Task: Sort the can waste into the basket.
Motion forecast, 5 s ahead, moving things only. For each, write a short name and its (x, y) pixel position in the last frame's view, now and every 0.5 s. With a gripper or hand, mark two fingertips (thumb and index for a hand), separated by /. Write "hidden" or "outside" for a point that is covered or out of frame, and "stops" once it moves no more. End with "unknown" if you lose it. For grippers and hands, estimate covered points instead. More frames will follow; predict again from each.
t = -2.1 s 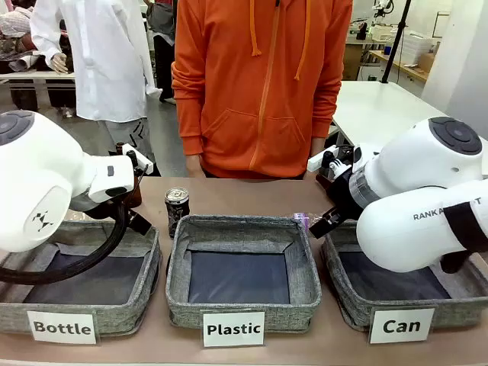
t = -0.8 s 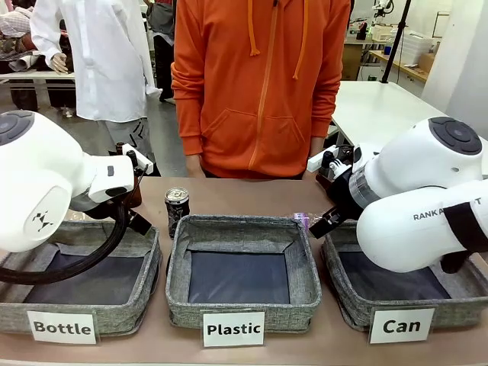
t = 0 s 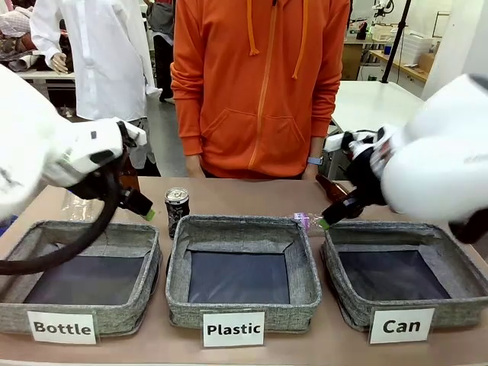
small plastic bottle with blue cap: (307, 223) (307, 223) (307, 223) (307, 223) (307, 223) (302, 219) (281, 198) (262, 195) (245, 260) (224, 292) (225, 290)
hand on the left: (203, 180)/(198, 191) (203, 180)/(198, 191) (203, 180)/(198, 191) (203, 180)/(198, 190) (202, 179)/(197, 190) (202, 178)/(197, 189) (200, 178)/(196, 188) (199, 177)/(194, 187) (197, 177)/(192, 187) (190, 178)/(185, 189) (181, 180)/(177, 191)
hand on the right: (303, 181)/(307, 191) (303, 181)/(307, 191) (301, 179)/(304, 189) (290, 172)/(293, 180) (284, 183)/(293, 197) (284, 211)/(292, 221) (284, 196)/(276, 211) (286, 188)/(267, 209) (293, 201)/(280, 229) (282, 172)/(273, 190) (271, 163)/(274, 172)
robot's left gripper: (151, 216)/(121, 204) (39, 207)/(34, 209) outside outside outside (25, 189)/(19, 182) (99, 194)/(80, 180) (104, 192)/(88, 174) (142, 189)/(142, 165) (102, 204)/(115, 179) (152, 215)/(162, 194)
robot's right gripper: (349, 213)/(321, 225) (425, 186)/(420, 167) outside stops

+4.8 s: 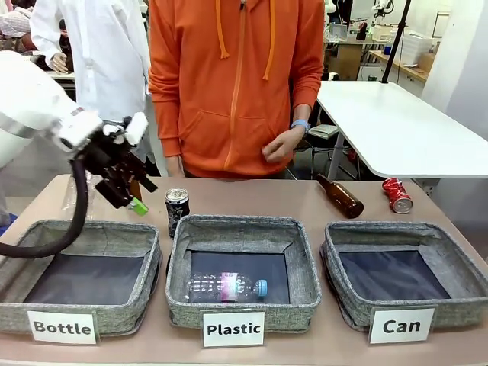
brown glass bottle: (127, 178) (127, 178) (127, 178) (127, 178) (127, 178) (127, 178) (127, 178) (156, 159) (179, 141) (160, 148) (95, 238)
hand on the left: (183, 179)/(178, 191) (178, 181)/(175, 192) (178, 181)/(175, 192) (181, 180)/(177, 192) (183, 178)/(177, 188) (164, 177)/(152, 182) (145, 176)/(127, 176) (170, 161)/(139, 157) (170, 133)/(167, 155) (149, 131)/(156, 164) (116, 211)/(75, 233)
hand on the right: (264, 151)/(268, 159) (281, 181)/(284, 191) (281, 182)/(285, 193) (282, 181)/(286, 192) (285, 182)/(288, 192) (289, 182)/(292, 193) (294, 183)/(297, 194) stops
robot's left gripper: (143, 211)/(154, 188) (153, 213)/(163, 193) (154, 215)/(163, 196) (164, 212)/(173, 195) (170, 217)/(178, 201) (176, 224)/(185, 208) (175, 226)/(188, 210) (103, 200)/(118, 176) outside outside outside

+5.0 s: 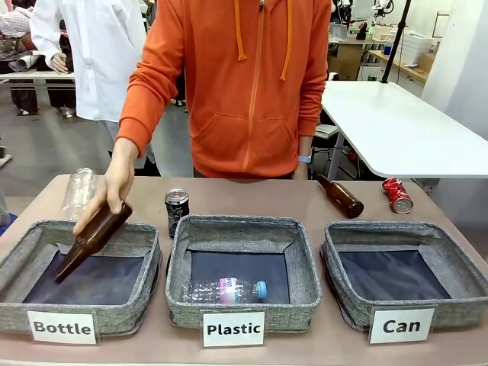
brown glass bottle: (95, 238) (97, 275) (94, 275) (93, 275) (93, 274) (93, 274) (94, 275) (96, 277) (103, 278) (108, 279) (108, 279)
black drink can: (178, 213) (178, 213) (178, 213) (178, 213) (178, 213) (178, 213) (178, 213) (178, 213) (179, 214) (177, 213) (165, 197)
hand on the left: (116, 211)/(75, 233) (117, 264)/(81, 263) (135, 205)/(116, 207) (166, 188)/(157, 196) (178, 184)/(173, 195) (175, 186)/(170, 197) (177, 186)/(172, 197) (181, 187)/(177, 197) (189, 186)/(185, 197) (194, 184)/(189, 195) (194, 184)/(190, 196)
hand on the right: (293, 182)/(297, 193) (291, 179)/(294, 190) (286, 182)/(290, 193) (278, 182)/(281, 193) (274, 180)/(278, 191) (276, 181)/(280, 192) (278, 181)/(283, 190) (279, 178)/(286, 184) (287, 167)/(292, 173) (317, 183)/(335, 189) (330, 199)/(357, 204)
robot's left gripper: outside outside outside (73, 171)/(78, 146) (143, 205)/(154, 180) (147, 214)/(160, 190) (158, 224)/(171, 201) (165, 229)/(179, 207) (180, 228)/(191, 211) (188, 226)/(194, 217) (186, 218)/(190, 211)

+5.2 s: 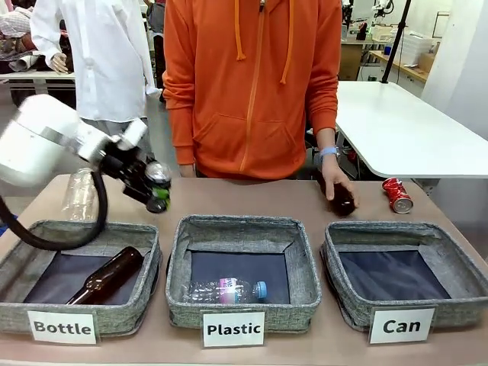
brown glass bottle: (108, 278) (101, 277) (93, 274) stops
brown glass bottle: (336, 194) (282, 157) (257, 147) (197, 186) (136, 225) (123, 247) (122, 263) (120, 280) stops
black drink can: (158, 187) (69, 166) (63, 172) hidden hidden hidden hidden (0, 156) (142, 185) (320, 220) (428, 239)
hand on the left: (195, 185)/(191, 196) (213, 170)/(209, 185) (255, 132)/(257, 168) (203, 177)/(182, 203) (151, 222)/(108, 239) (154, 217)/(118, 230) (170, 199)/(150, 211) (187, 181)/(181, 191) outside outside outside
hand on the right: (329, 198)/(355, 204) (292, 157)/(280, 180) (259, 146)/(255, 164) (277, 161)/(278, 172) (295, 175)/(301, 179) (296, 179)/(302, 184) (292, 181)/(298, 188) (289, 182)/(293, 192) outside outside outside
robot's left gripper: (172, 198)/(176, 191) (75, 184)/(84, 173) (81, 187)/(90, 176) (121, 181)/(130, 171) (10, 180)/(29, 169) outside outside outside (211, 131)/(212, 119) (384, 197)/(380, 184) (460, 261)/(454, 247)

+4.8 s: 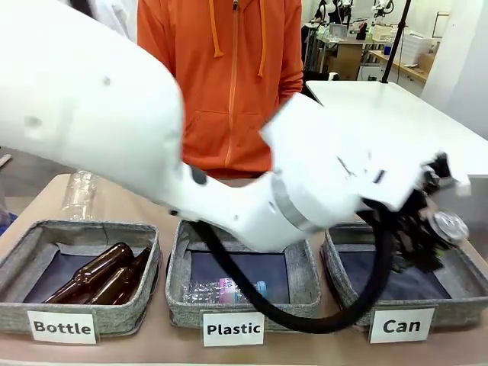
black drink can: (427, 241) (429, 237) (430, 233) (414, 246) (393, 263) (389, 266) stops
large clear plastic bottle: (79, 198) (79, 198) (79, 198) (79, 198) (79, 198) (98, 197) (140, 185) (187, 163) (215, 179) (227, 209) (236, 240)
hand on the left: outside outside (186, 181)/(181, 191) (153, 184)/(131, 188) (112, 186)/(68, 184) (118, 191)/(77, 190) (154, 171)/(123, 189) (183, 145)/(183, 180) (218, 166)/(221, 197) (221, 171)/(220, 194) (216, 170)/(212, 184)
hand on the right: outside outside outside outside (294, 185)/(297, 195) (293, 185)/(296, 195) (292, 185)/(295, 195) (292, 185)/(295, 195) (291, 184)/(294, 195) (288, 184)/(291, 195) (283, 184)/(287, 195)
robot's left gripper: (441, 250)/(436, 236) (447, 236)/(443, 224) (444, 254)/(436, 224) (446, 239)/(439, 215) (441, 213)/(430, 185) (332, 172)/(322, 158) (106, 99)/(121, 117) (14, 135)/(39, 158) (19, 129)/(42, 153) stops
robot's right gripper: outside outside outside outside outside outside (469, 194)/outside (440, 186)/(466, 141) (444, 187)/(471, 141) (444, 187)/(471, 141) (445, 191)/(467, 147)

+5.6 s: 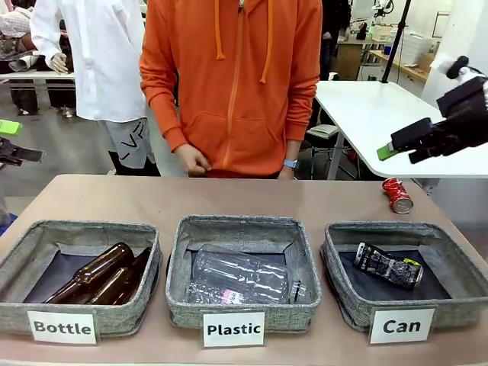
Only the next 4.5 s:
crushed red can: (397, 195) (397, 195) (397, 195) (397, 195) (397, 195) (397, 195) (397, 195) (396, 196) (397, 192) (406, 178)
hand on the left: (209, 168)/(201, 172) (192, 178)/(185, 186) (178, 187)/(172, 197) outside outside outside outside outside outside outside
hand on the right: (278, 185)/(281, 195) (277, 183)/(280, 194) (276, 182)/(279, 193) (277, 184)/(280, 194) (281, 183)/(284, 194) (294, 186)/(297, 197) (300, 188)/(303, 198) stops
robot's right gripper: (407, 164)/(379, 156) (443, 143)/(405, 153) (427, 151)/(392, 161) (421, 167)/(390, 173) (414, 179)/(385, 179) (405, 202)/(378, 199) (400, 201)/(383, 200) (399, 202)/(385, 201) (397, 203)/(388, 202) (404, 184)/(395, 184)

